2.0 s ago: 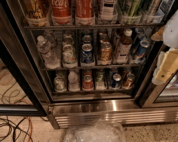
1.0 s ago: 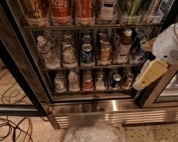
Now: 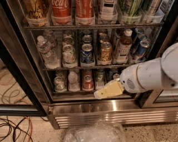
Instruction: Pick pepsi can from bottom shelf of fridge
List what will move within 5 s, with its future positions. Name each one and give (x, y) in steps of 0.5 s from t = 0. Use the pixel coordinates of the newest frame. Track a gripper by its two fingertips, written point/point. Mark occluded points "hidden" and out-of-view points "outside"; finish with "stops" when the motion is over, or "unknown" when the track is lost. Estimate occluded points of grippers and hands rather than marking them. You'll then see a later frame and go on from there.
robot gripper with yellow fingers: (95, 96)/(115, 80) (89, 94)/(112, 83) (88, 90)/(114, 82) (87, 93)/(113, 85) (85, 101)/(111, 94) (87, 111)/(117, 105) (91, 112)/(123, 108) (89, 102)/(119, 103) (90, 100)/(121, 102) (97, 96)/(125, 101) (104, 91)/(128, 98)

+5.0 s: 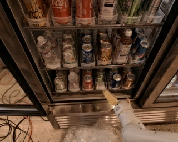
robot gripper with yellow fingers: (104, 91)/(128, 98) (100, 91)/(125, 97) (98, 91)/(123, 95) (94, 91)/(121, 96) (94, 91)/(122, 96) (95, 91)/(122, 94) (98, 90)/(126, 92) (98, 89)/(126, 90) (101, 87)/(123, 86) (103, 81)/(122, 82) (106, 80)/(124, 81)

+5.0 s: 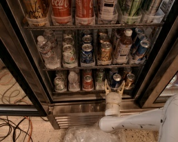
robot gripper with yellow fingers: (106, 80)/(124, 81) (108, 80)/(127, 81) (109, 80)/(126, 81) (109, 80)/(125, 81) (109, 79)/(125, 80) (108, 78)/(123, 79) (109, 78)/(122, 78) (109, 77)/(122, 78) (108, 75)/(122, 75) (107, 74)/(121, 74) (105, 79)/(120, 78)

